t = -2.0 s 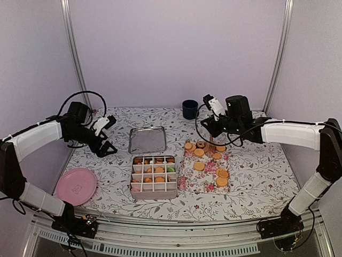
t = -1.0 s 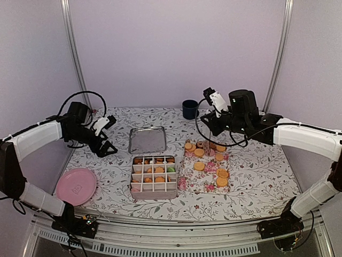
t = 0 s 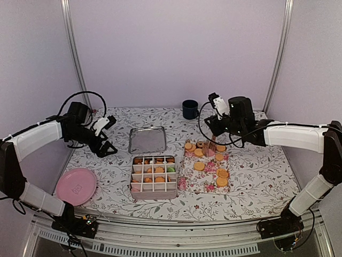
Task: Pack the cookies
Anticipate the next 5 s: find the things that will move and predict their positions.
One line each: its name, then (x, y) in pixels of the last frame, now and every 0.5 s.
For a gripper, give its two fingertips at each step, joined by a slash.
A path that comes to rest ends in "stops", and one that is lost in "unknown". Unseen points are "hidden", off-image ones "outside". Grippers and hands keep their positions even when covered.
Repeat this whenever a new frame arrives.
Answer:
metal tongs with white handle: (213, 139) (216, 141) (218, 143) (217, 143) (216, 142) (219, 141) (221, 141) (223, 143) (221, 140) (204, 136) (171, 155)
round orange cookie: (219, 157) (221, 158) (223, 159) (223, 159) (223, 159) (223, 159) (221, 158) (219, 157) (218, 155) (200, 154) (171, 172)
robot's right gripper: (206, 120)/(212, 117) (211, 123)/(216, 120) (213, 125)/(219, 123) (211, 121)/(217, 119) (210, 118)/(216, 117) (212, 118)/(216, 117) (217, 117)/(224, 115) (219, 119)/(225, 118) (222, 120)/(227, 119) (197, 111)/(202, 109) (138, 138)/(143, 134)

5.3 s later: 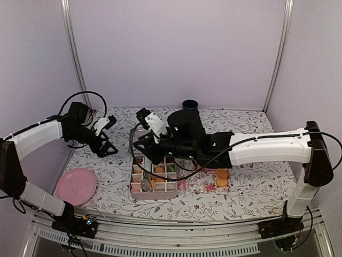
metal tongs with white handle: (148, 168) (147, 172) (161, 193) (175, 210) (176, 211) (175, 210) (174, 208) (166, 188) (161, 179) (160, 178) (158, 175)
round orange cookie: (151, 184) (150, 187) (163, 182) (172, 179) (172, 179) (172, 179) (172, 179) hidden (172, 179) stops
robot's left gripper: (108, 139)/(117, 151) (108, 140)/(117, 152) (108, 140)/(117, 152) (113, 143)/(120, 155) (118, 153)/(124, 167) (117, 154)/(123, 168) (117, 150)/(122, 164) (122, 133)/(124, 148) (136, 142)/(135, 156) (141, 151)/(138, 164) (139, 162)/(138, 172)
robot's right gripper: (134, 144)/(139, 140) (131, 143)/(137, 138) (131, 141)/(137, 136) (156, 149)/(161, 144) (173, 202)/(175, 195) (190, 212)/(190, 202) (186, 198)/(186, 197) (183, 181)/(183, 181) (184, 172)/(184, 172) (180, 169)/(180, 169) (177, 166)/(177, 166)

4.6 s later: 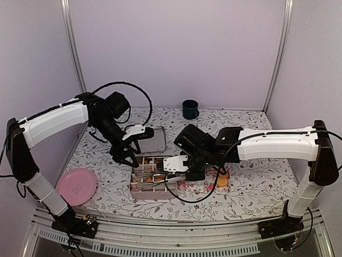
metal tongs with white handle: (159, 178) (157, 174) (159, 169) (162, 143) (165, 111) (165, 107) (166, 107) (166, 109) (166, 110) (175, 112) (194, 115)
robot's left gripper: (140, 154)/(138, 167) (139, 163)/(139, 170) (140, 167)/(140, 167) (148, 141)/(148, 141) (152, 127)/(152, 127) (154, 123)/(154, 123) (154, 125)/(154, 125) (154, 127)/(154, 127) (153, 128)/(153, 128) (151, 129)/(151, 132) (125, 117)/(133, 124)
robot's right gripper: (182, 170)/(182, 170) (175, 166)/(175, 165) (172, 160)/(174, 150) (203, 91)/(219, 84) (192, 103)/(198, 102) (180, 102)/(181, 101) (173, 95)/(173, 95) (176, 96)/(173, 96) (173, 99)/(171, 100) (180, 105)/(178, 106) (201, 102)/(201, 102)

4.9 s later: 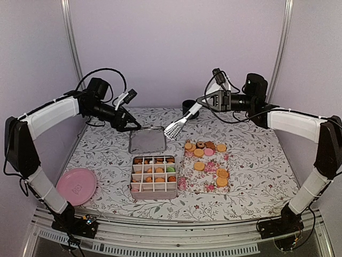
metal tongs with white handle: (191, 112) (204, 121) (199, 124) (194, 128) (192, 130) (192, 130) (186, 132) (164, 156) (162, 162) (162, 165) (167, 164)
round orange cookie: (188, 146) (188, 146) (188, 146) (188, 146) (188, 146) (188, 145) (183, 147) (162, 174) (160, 181) (161, 184) (161, 187)
robot's left gripper: (135, 121)/(140, 127) (101, 107)/(114, 114) (100, 116)/(112, 123) (101, 119)/(113, 125) stops
robot's right gripper: (198, 101)/(197, 102) (207, 112)/(211, 112) (199, 115)/(204, 114) (191, 119)/(197, 117) (189, 123)/(195, 120) (189, 123)/(194, 120) (183, 120)/(188, 117) (160, 149)/(164, 144) (159, 155)/(164, 151) (158, 159)/(163, 154) (157, 161)/(163, 154)

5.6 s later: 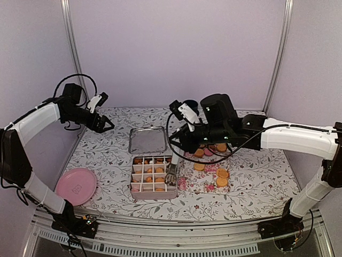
metal tongs with white handle: (175, 160) (186, 148) (204, 144) (214, 142) (214, 143) (213, 144) (219, 148) (223, 151) (224, 153) stops
robot's right gripper: (168, 140)/(173, 136) (183, 125)/(187, 122) (209, 117)/(214, 116) (208, 122)/(215, 120) (209, 127)/(218, 125) (208, 130)/(216, 127) (211, 123)/(216, 122) (219, 135)/(227, 134) (218, 138)/(227, 137) (221, 140)/(230, 139) (222, 146)/(232, 145)

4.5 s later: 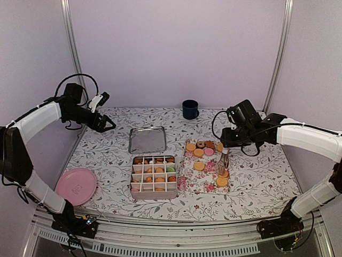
metal tongs with white handle: (225, 154) (226, 153) (231, 148) (233, 143) (235, 139) (230, 138) (194, 124) (167, 111) (160, 107) (153, 107) (152, 109)
robot's left gripper: (104, 120)/(115, 127) (105, 120)/(115, 127) (105, 120)/(115, 127) (106, 123)/(116, 129) (107, 124)/(117, 130) (111, 125)/(120, 131) (138, 111)/(144, 119) (156, 101)/(157, 106) (157, 102)/(156, 105) (155, 106)/(155, 107) (149, 110)/(149, 110)
robot's right gripper: (221, 140)/(230, 139) (222, 146)/(232, 145) (227, 146)/(235, 146) (231, 125)/(237, 125) (225, 135)/(230, 134) (228, 134)/(229, 133) (184, 94)/(184, 94) (163, 103)/(163, 104) (156, 100)/(155, 100) (151, 97)/(150, 97) (150, 103)/(150, 103)

